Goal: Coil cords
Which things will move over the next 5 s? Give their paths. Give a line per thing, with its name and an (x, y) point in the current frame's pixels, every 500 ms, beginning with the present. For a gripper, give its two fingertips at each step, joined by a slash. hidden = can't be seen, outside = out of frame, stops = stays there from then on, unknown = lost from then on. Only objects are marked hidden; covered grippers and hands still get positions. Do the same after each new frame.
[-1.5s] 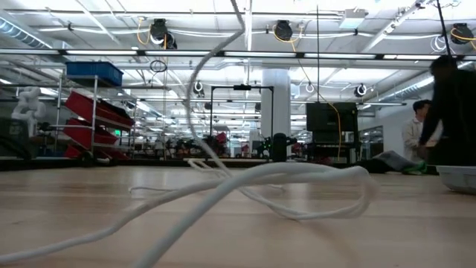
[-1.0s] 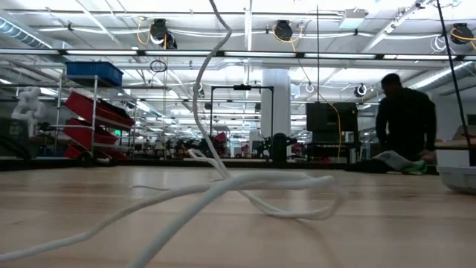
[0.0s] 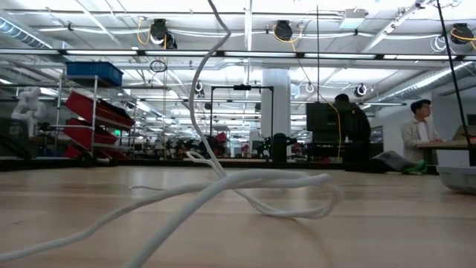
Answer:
white cord: (223, 176) (224, 176) (224, 176) (254, 188) (284, 198) (289, 180) (294, 163) (304, 147) (294, 141) (285, 135) (247, 137)

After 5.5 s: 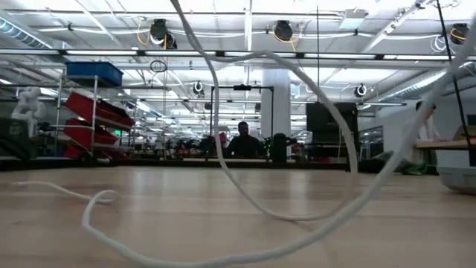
white cord: (268, 156) (249, 160) (242, 160) (270, 165) (281, 183) (291, 185) (295, 178) (299, 170) (295, 164) (281, 159) (275, 156)
right gripper: outside outside outside outside outside outside outside outside outside (224, 52)/(223, 39) (205, 56)/(202, 41)

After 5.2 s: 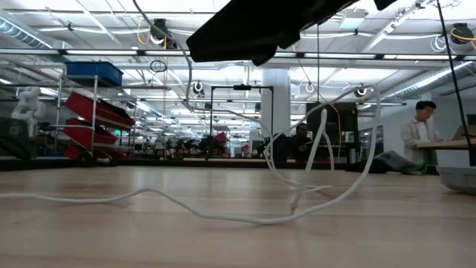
white cord: (275, 156) (275, 156) (281, 159) (253, 162) (209, 150) (204, 136) (160, 129) (112, 123) (106, 125) (116, 131) (129, 135)
right gripper: (193, 58)/(187, 42) (184, 57)/(177, 42) (181, 56)/(177, 47) outside outside outside outside outside outside outside outside

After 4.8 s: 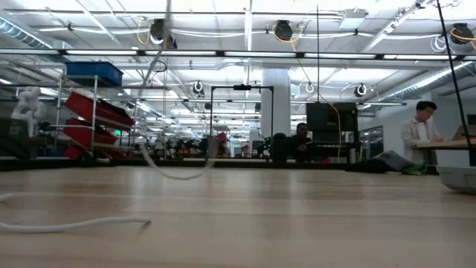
white cord: (134, 138) (123, 130) (123, 132) (123, 134) (114, 134) (86, 137) (65, 141) (69, 140) (73, 138) (83, 138) (97, 138)

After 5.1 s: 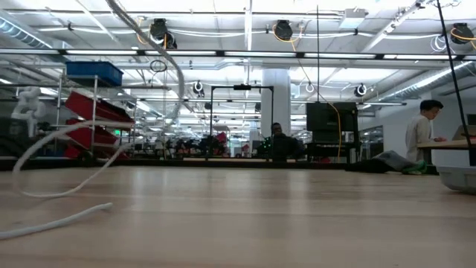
white cord: (100, 138) (184, 135) (248, 170) (242, 161) (202, 133) (181, 127) (165, 127) (149, 127) (143, 127) (138, 127) (130, 127)

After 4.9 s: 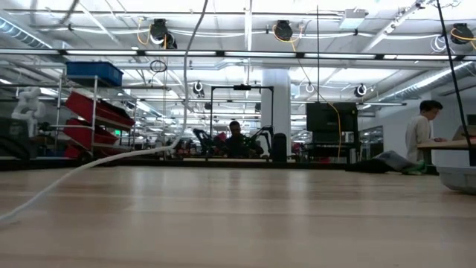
white cord: (134, 127) (115, 130) (130, 123) (115, 114) (114, 117) (103, 123) (83, 130) (88, 134) (92, 133) (98, 130) (100, 130)

